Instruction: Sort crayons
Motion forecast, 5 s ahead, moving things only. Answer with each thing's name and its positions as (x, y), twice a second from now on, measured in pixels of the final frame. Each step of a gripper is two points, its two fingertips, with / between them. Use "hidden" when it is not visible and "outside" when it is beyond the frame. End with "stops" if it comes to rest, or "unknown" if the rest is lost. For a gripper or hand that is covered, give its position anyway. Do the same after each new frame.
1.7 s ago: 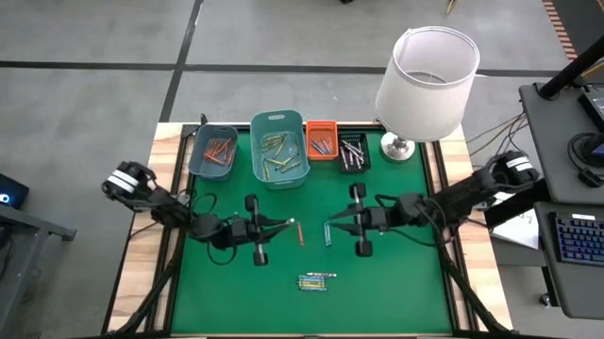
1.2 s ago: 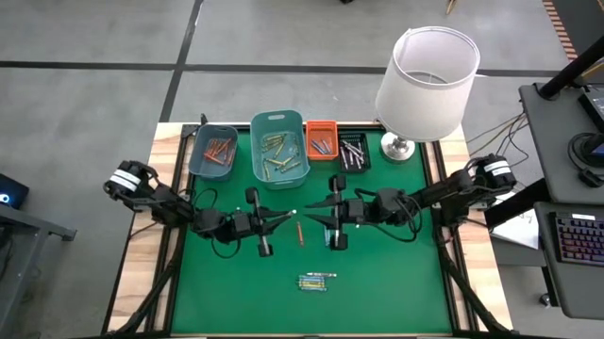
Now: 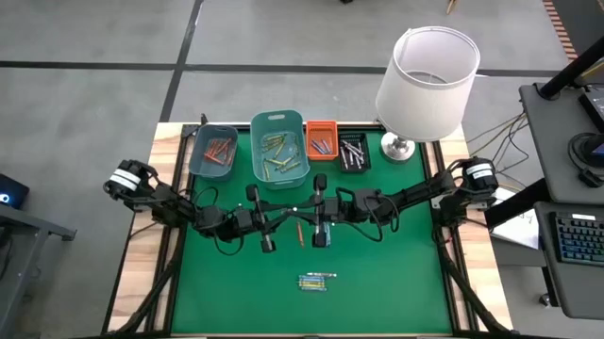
white crayon: (293, 209) hidden hidden hidden (351, 153) stops
robot's left gripper: (290, 205)/(291, 211) (281, 187)/(287, 197) (281, 187)/(288, 197) (283, 187)/(289, 196) (295, 198)/(300, 208) (301, 226)/(299, 236) (300, 229)/(295, 237) (301, 228)/(295, 236) (302, 228)/(296, 235) (299, 228)/(297, 230) (297, 229)/(297, 229)
robot's right gripper: (287, 210)/(287, 209) (321, 160)/(321, 160) (342, 146)/(342, 145) (341, 147)/(349, 142) (330, 163)/(338, 156) (327, 195)/(332, 185) stops

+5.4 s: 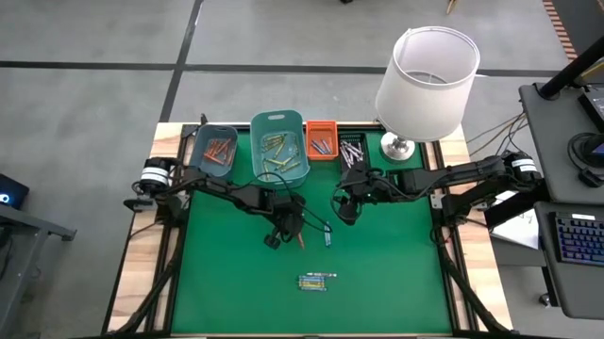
orange crayon: (299, 237) (298, 236) (298, 236) (298, 236) (299, 237) (300, 238) (297, 234) (286, 217) (259, 176) hidden hidden
robot's left gripper: (296, 230)/(296, 230) (296, 228)/(296, 228) (297, 223)/(297, 223) (301, 232)/(300, 234) (302, 235)/(297, 242) (301, 239)/(297, 244) (299, 236)/(299, 237) (288, 220)/(288, 220) (267, 181)/(267, 181) (230, 146)/(230, 146) (221, 144)/(221, 144)

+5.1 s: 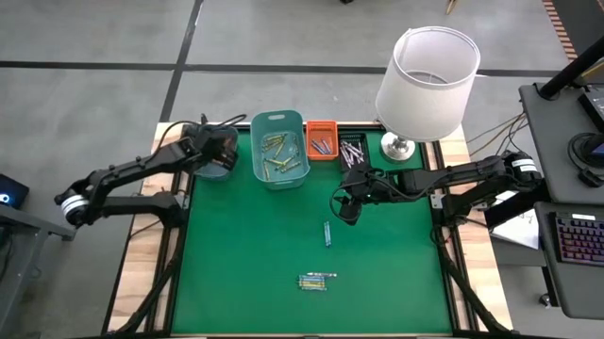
robot's left gripper: (219, 144)/(219, 144) (213, 145)/(214, 146) (213, 148)/(214, 148) (213, 147)/(214, 149) (221, 141)/(225, 143) (245, 154)/(248, 158) (252, 161)/(254, 165) stops
robot's right gripper: (334, 198)/(339, 188) (334, 198)/(339, 188) (334, 198)/(339, 188) (334, 198)/(339, 188) (331, 198)/(336, 189) (330, 206)/(336, 197) (365, 221)/(370, 211) (345, 257)/(349, 246) (339, 253)/(347, 246) (330, 235)/(338, 228) (327, 229)/(336, 223)

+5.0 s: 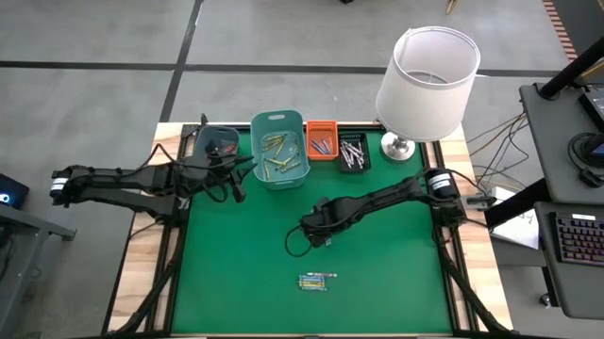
robot's left gripper: (254, 158)/(257, 163) (254, 158)/(257, 163) (254, 158)/(257, 163) (254, 158)/(257, 163) (254, 158)/(257, 163) (254, 159)/(257, 163) (254, 159)/(257, 163) (254, 159)/(257, 163) (255, 160)/(258, 165) (263, 163)/(266, 168) (267, 163)/(270, 167)
robot's right gripper: (327, 229)/(336, 223) (327, 226)/(336, 220) (328, 224)/(337, 219) (335, 221)/(344, 216) (329, 226)/(338, 221) (331, 227)/(340, 222) (335, 228)/(343, 223) (343, 227)/(343, 226) (343, 204)/(343, 204) (318, 174)/(318, 174) (324, 139)/(324, 139)

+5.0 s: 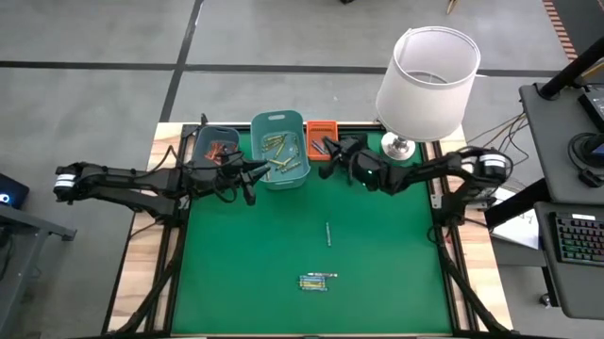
robot's left gripper: (267, 163)/(270, 167) (267, 163)/(270, 167) (267, 163)/(270, 167) (266, 158)/(268, 164) (263, 157)/(265, 162) (265, 176)/(267, 181) (268, 182)/(270, 188) stops
robot's right gripper: (324, 139)/(324, 139) (321, 133)/(321, 133) (316, 135)/(320, 132) (307, 140)/(310, 135) (327, 167)/(328, 164) (332, 215)/(334, 212) (354, 234)/(357, 231) (352, 257)/(352, 253) (338, 279)/(338, 274) (333, 281)/(333, 271) (331, 279)/(331, 272)

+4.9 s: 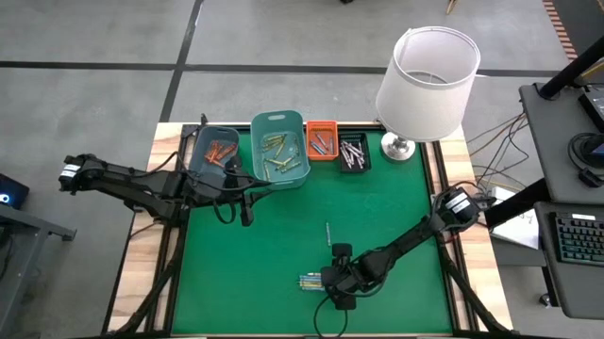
pale pinkish-white crayon: (322, 274) (322, 273) hidden hidden hidden hidden hidden (353, 153) stops
robot's right gripper: (331, 280)/(331, 272) (331, 275)/(331, 274) (335, 271)/(335, 271) (323, 242)/(323, 242) (338, 169)/(338, 169) (360, 155)/(360, 155) (355, 156)/(360, 152) (334, 178)/(339, 173) (328, 211)/(333, 206) (329, 231)/(334, 227) (327, 236)/(332, 232)

